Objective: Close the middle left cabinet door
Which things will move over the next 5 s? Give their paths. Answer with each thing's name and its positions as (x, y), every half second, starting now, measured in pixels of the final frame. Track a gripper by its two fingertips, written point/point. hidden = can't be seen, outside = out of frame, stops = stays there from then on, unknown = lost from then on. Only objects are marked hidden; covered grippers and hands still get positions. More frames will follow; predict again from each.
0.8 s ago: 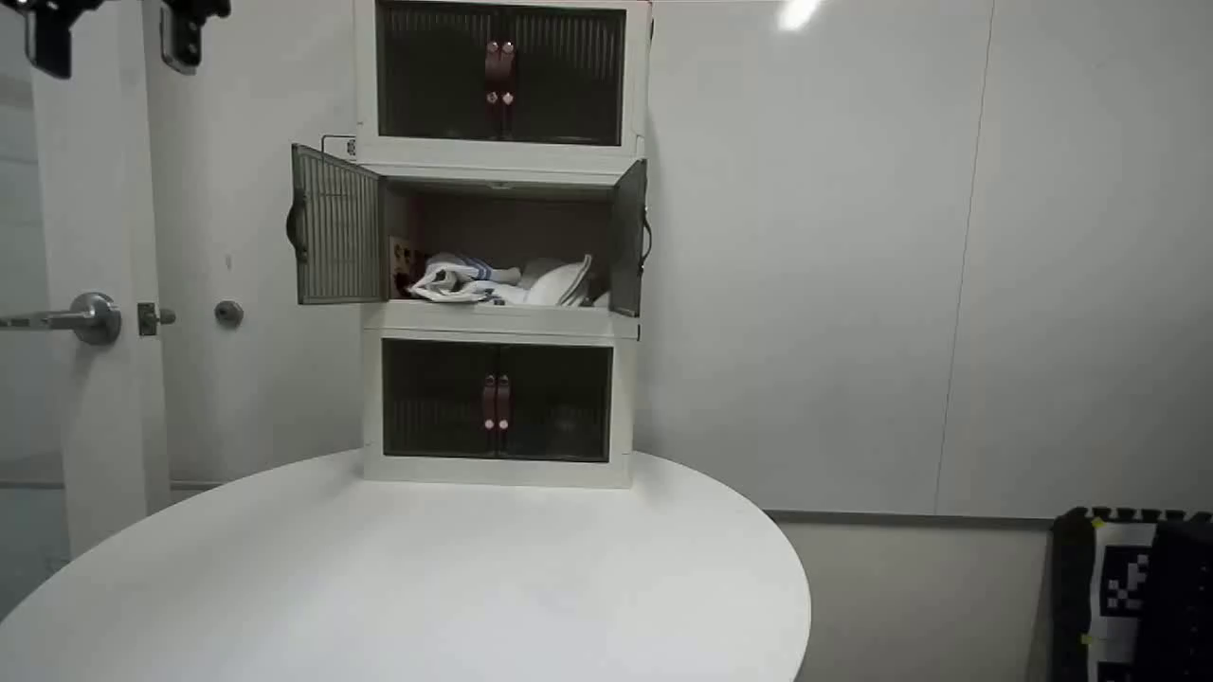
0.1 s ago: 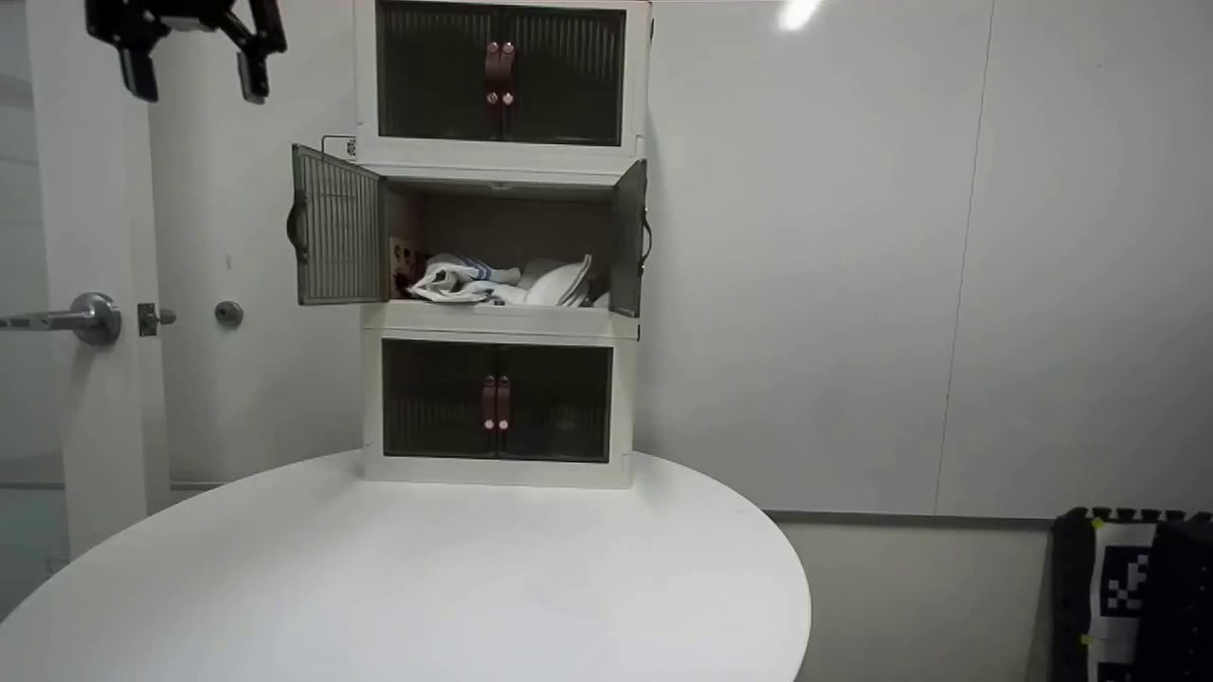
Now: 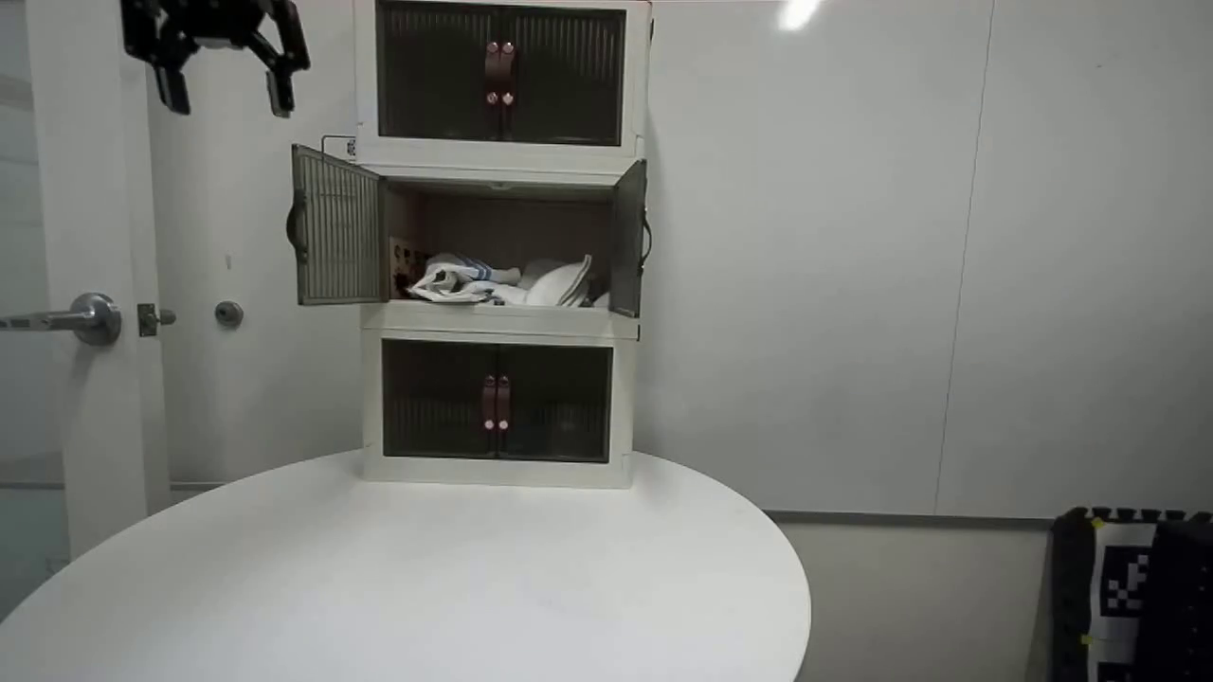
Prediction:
dark translucent cabinet door with brown handle: (339, 233) (339, 233) (337, 235) (407, 235) (434, 239) stops
gripper: (284, 117)/(191, 116) (343, 175)/(272, 172) (389, 171)/(328, 182) (441, 114)/(394, 148) (414, 151)/(361, 164) (437, 206)/(386, 203) (442, 232)/(386, 229) (460, 212)/(408, 219) (476, 210)/(427, 221) (472, 201)/(422, 209) (419, 204)/(360, 199)

